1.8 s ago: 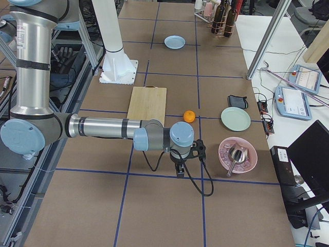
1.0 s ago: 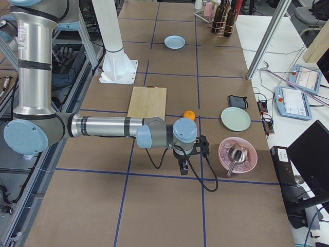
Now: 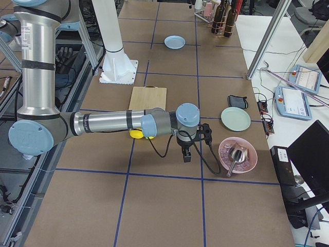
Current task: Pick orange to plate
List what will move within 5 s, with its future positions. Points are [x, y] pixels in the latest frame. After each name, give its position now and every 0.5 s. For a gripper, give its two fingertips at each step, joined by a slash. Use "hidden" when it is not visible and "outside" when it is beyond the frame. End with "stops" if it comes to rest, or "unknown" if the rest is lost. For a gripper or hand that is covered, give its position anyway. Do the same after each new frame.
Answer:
light blue plate: [175, 42] [175, 42] [175, 42] [175, 42] [175, 43] [182, 51] [188, 58] [191, 64] [191, 67] [191, 70] [191, 72]
robot's left gripper: [193, 8]/[190, 11] [180, 26]/[179, 29] [174, 35]/[174, 38] [174, 38]/[174, 40] [174, 39]/[174, 40] [176, 40]/[176, 40] [186, 49]/[186, 49] [188, 63]/[188, 63] [186, 63]/[187, 66] [192, 42]/[192, 47] [200, 12]/[197, 17]
robot's right gripper: [183, 142]/[186, 159] [182, 141]/[185, 158] [182, 142]/[184, 159] [182, 142]/[184, 159] [182, 142]/[184, 159] [182, 142]/[184, 159] [182, 142]/[184, 159] [182, 142]/[184, 159] [182, 142]/[184, 159] [183, 140]/[185, 157] [184, 135]/[186, 151]

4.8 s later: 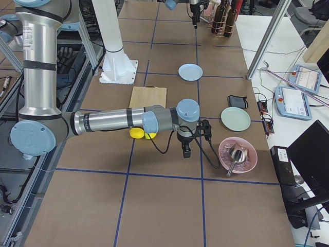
orange: hidden hidden [189, 116] [189, 116] [189, 116] [189, 116] [189, 116] [189, 113] [190, 108] [190, 95] [190, 75]
robot's left gripper: [198, 25]/[196, 30] [197, 0]/[194, 5] outside outside stops
robot's right gripper: [183, 138]/[186, 154] [186, 127]/[189, 143] [192, 112]/[196, 126] [197, 106]/[203, 117] [195, 103]/[199, 114] [192, 106]/[196, 117] [190, 110]/[194, 120] [187, 111]/[191, 121] [187, 110]/[191, 118] [191, 87]/[193, 95] [191, 68]/[191, 74]

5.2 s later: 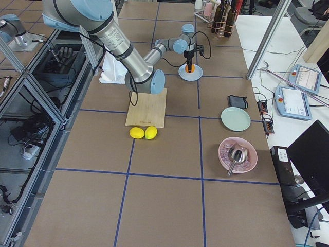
robot's right gripper: [190, 67]/[190, 73] [189, 68]/[189, 73] [190, 67]/[190, 74] [199, 61]/[199, 69] [205, 75]/[209, 84] [200, 111]/[209, 124] [179, 145]/[184, 162] [168, 156]/[172, 174] stops

